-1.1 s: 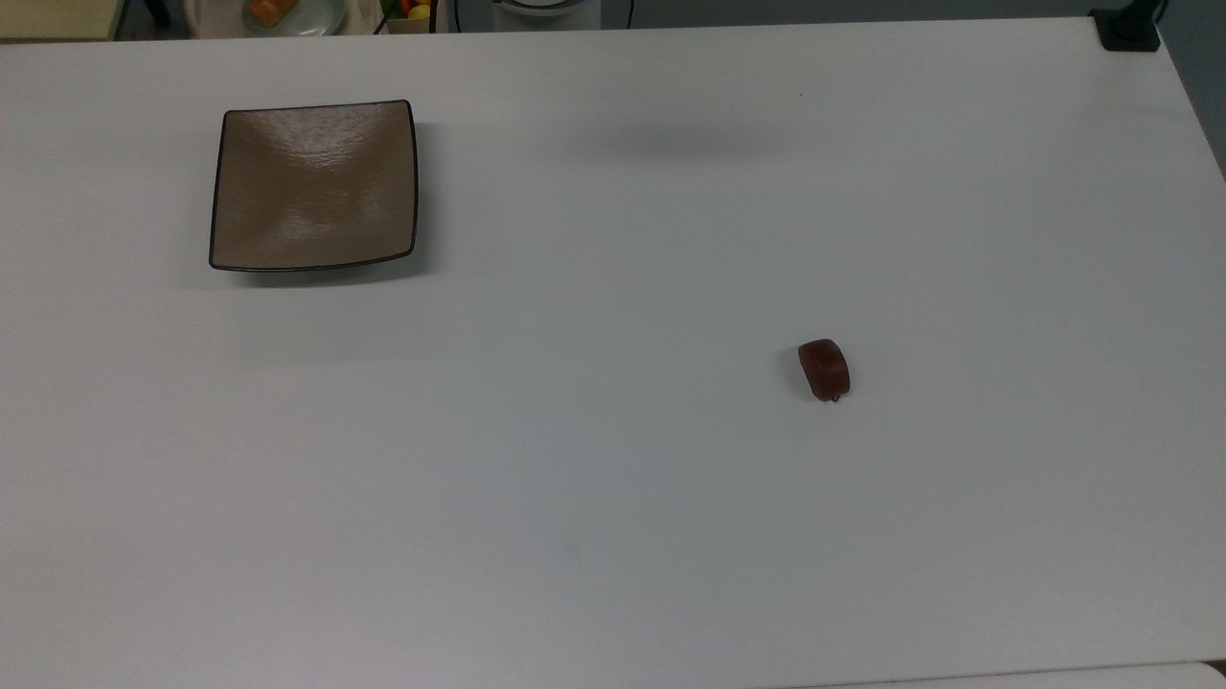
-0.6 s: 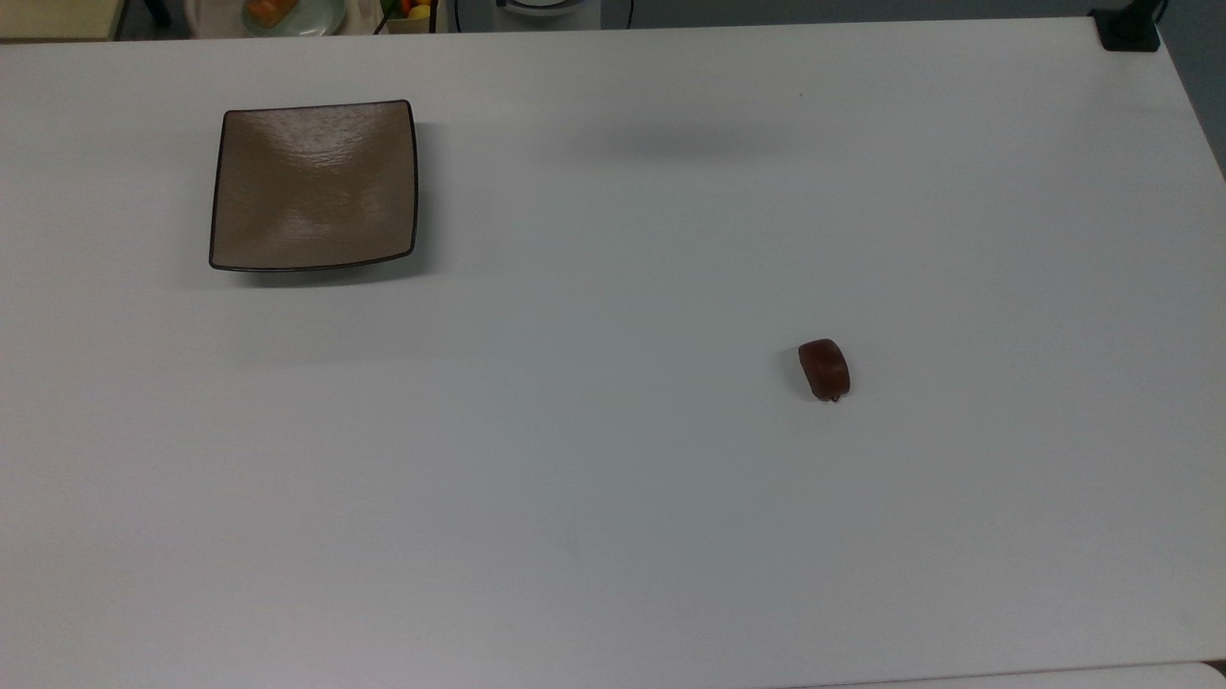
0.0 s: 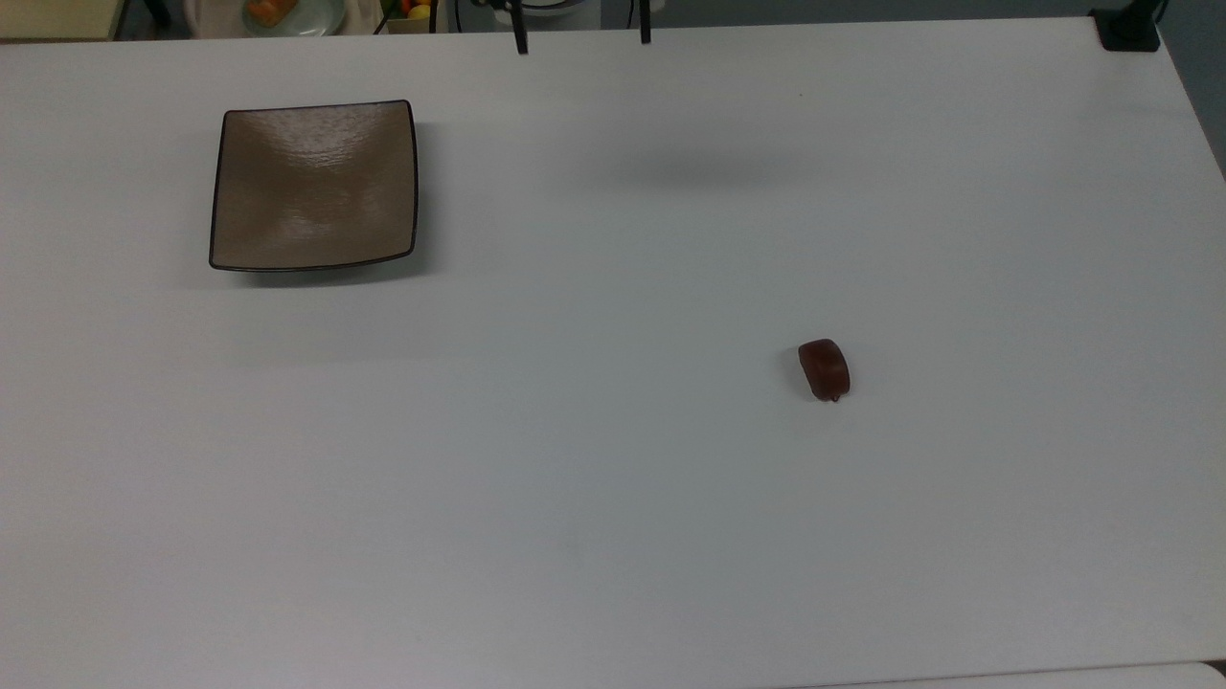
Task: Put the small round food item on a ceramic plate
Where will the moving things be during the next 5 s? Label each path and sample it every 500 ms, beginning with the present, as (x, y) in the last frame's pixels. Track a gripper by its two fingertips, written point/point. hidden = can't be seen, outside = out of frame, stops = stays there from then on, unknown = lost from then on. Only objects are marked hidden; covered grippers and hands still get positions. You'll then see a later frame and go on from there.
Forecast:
small reddish-brown food item: (824, 369) (824, 369) (824, 369) (824, 369) (824, 369) (824, 369) (824, 369) (822, 370) (818, 372) (819, 368) (803, 307)
black two-finger gripper: (523, 52)/(646, 42) (574, 138)/(695, 130) (676, 230)/(791, 224) (742, 301)/(855, 297) (769, 343)/(876, 338) (781, 360)/(876, 351) (780, 367)/(867, 358) (779, 374)/(851, 365) (796, 375)/(836, 369) (806, 368)/(832, 363) (789, 300)/(816, 295)

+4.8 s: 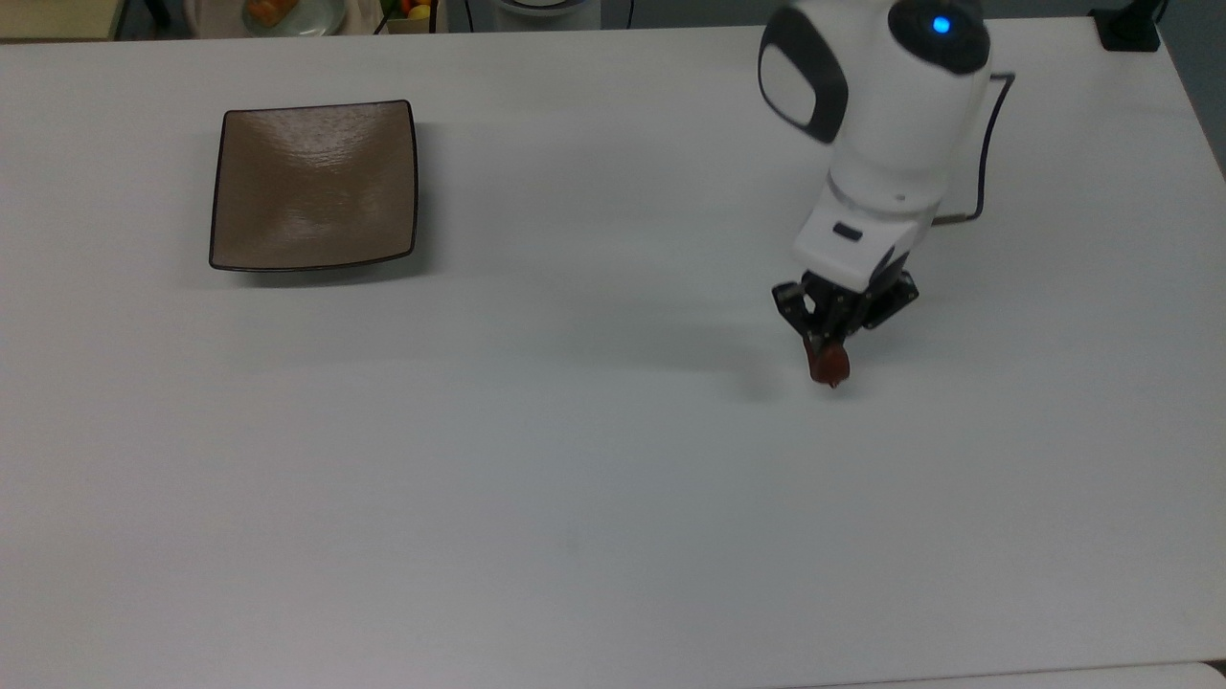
small reddish-brown food item: (826, 356) (759, 222) (660, 91) (519, 33) (385, 47) (296, 100) (282, 164) (307, 190) stops
black two-finger gripper: (812, 352)/(839, 346) (744, 210)/(773, 204) (644, 77)/(672, 71) (503, 17)/(532, 14) (371, 31)/(400, 30) (284, 87)/(313, 91) (270, 157)/(297, 161) (295, 184)/(324, 188) (292, 192)/(345, 198) (277, 187)/(365, 194) (264, 149)/(357, 162)

